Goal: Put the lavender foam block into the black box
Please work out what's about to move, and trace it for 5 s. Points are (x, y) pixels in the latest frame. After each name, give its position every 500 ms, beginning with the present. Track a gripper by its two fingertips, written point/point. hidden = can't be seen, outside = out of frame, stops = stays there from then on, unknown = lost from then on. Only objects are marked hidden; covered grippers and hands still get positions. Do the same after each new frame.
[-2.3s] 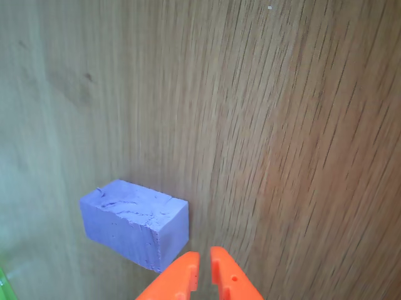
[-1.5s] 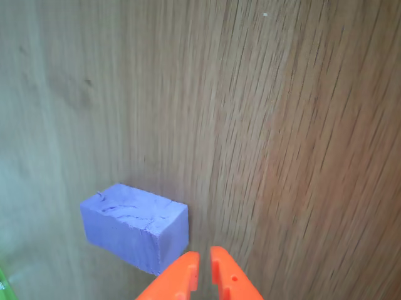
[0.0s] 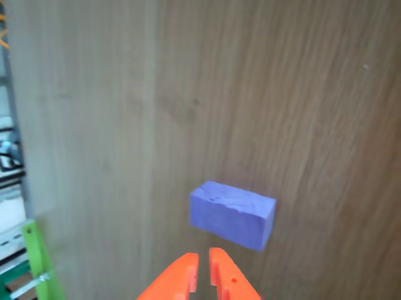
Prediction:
lavender foam block: (233, 214) (209, 210) (205, 189) (231, 141) (258, 94) (217, 123) (177, 153) (162, 167) (165, 170) (166, 173) (160, 175)

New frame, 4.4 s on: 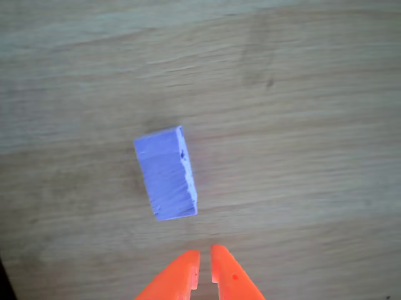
lavender foam block: (167, 173) (161, 175) (182, 172) (210, 168) (238, 164) (219, 174) (200, 184) (189, 190) (191, 192) (191, 192) (183, 192)
orange gripper: (197, 251)/(215, 245) (197, 251)/(215, 246) (197, 250)/(215, 245) (196, 250)/(215, 245) (196, 249)/(215, 244) (145, 252)/(215, 246) (93, 255)/(215, 248) (73, 255)/(215, 248) (99, 251)/(215, 247) (120, 247)/(215, 246) (117, 247)/(215, 246)

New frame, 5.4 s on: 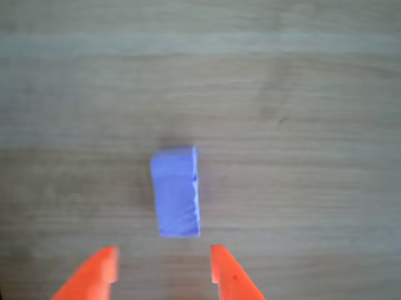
lavender foam block: (176, 191) (190, 168) (193, 164) (193, 165) (195, 166) (196, 172) (195, 182) (187, 192) (177, 205) (176, 231) (182, 248)
orange gripper: (115, 247)/(215, 245) (82, 251)/(215, 245) (115, 250)/(215, 245) (165, 248)/(214, 244) (149, 246)/(215, 244) (102, 248)/(215, 244) (66, 254)/(214, 243) (50, 257)/(215, 244) (47, 258)/(215, 244) (48, 257)/(215, 244) (91, 252)/(218, 245)

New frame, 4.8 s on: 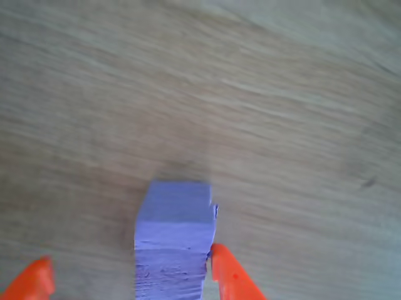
lavender foam block: (175, 247) (192, 249) (192, 249) (192, 248) (192, 248) (192, 248) (192, 248) (188, 222) (185, 196) (181, 170) (188, 175)
orange gripper: (48, 257)/(216, 244) (154, 244)/(222, 246) (154, 244)/(222, 246) (154, 243)/(223, 246) (155, 243)/(223, 245) (155, 242)/(223, 245) (155, 242)/(223, 245) (166, 244)/(221, 244) (176, 245)/(218, 243) (187, 246)/(216, 242) (192, 247)/(216, 243)

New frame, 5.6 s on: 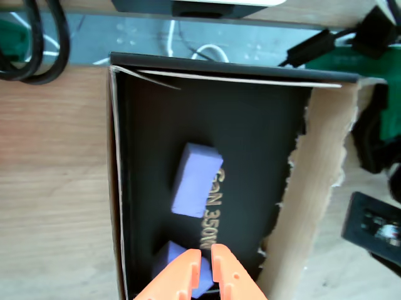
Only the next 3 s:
lavender foam block: (196, 180) (153, 59) hidden hidden hidden hidden hidden

